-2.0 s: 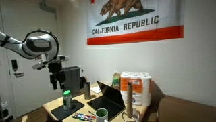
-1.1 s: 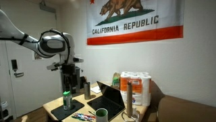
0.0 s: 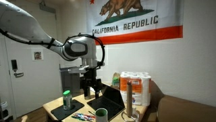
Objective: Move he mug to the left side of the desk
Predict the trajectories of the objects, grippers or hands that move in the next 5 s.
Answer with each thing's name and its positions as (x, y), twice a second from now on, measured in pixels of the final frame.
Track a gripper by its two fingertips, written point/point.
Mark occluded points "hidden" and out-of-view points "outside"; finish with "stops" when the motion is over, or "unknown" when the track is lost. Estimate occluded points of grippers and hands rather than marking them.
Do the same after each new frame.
gripper: (97, 98)/(86, 97) (96, 96)/(85, 95) (103, 103)/(88, 103) (109, 108)/(94, 110) (107, 114)/(93, 116) (107, 115)/(94, 117) (105, 119)/outside outside outside (101, 120)/(99, 121) (104, 119)/(95, 121)

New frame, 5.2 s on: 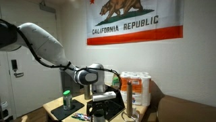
white mug with green interior: (99, 118) (99, 119) (99, 119) (99, 119) (99, 118) (101, 117) (102, 116) (102, 112) (98, 106) (90, 98) (85, 93)
gripper: (105, 119)/outside outside outside outside (103, 121)/(100, 121) (104, 113)/(102, 114) (104, 112)/(101, 113) (103, 103)/(101, 104) (98, 95)/(96, 96) (91, 90)/(89, 91) (86, 86)/(85, 87)

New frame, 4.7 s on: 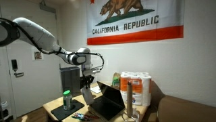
white mug with green interior: (87, 95) (83, 91) (78, 91) (74, 94) (72, 97) (73, 98) (73, 98) stops
gripper: (89, 88)/(87, 89) (84, 85)/(82, 86) (80, 86)/(79, 86) (78, 89)/(76, 89) (76, 91)/(75, 92) (76, 92)/(75, 93) (77, 93)/(76, 94) (79, 94)/(77, 95) (81, 94)/(77, 96) (85, 93)/(78, 97) (94, 90)/(86, 94)

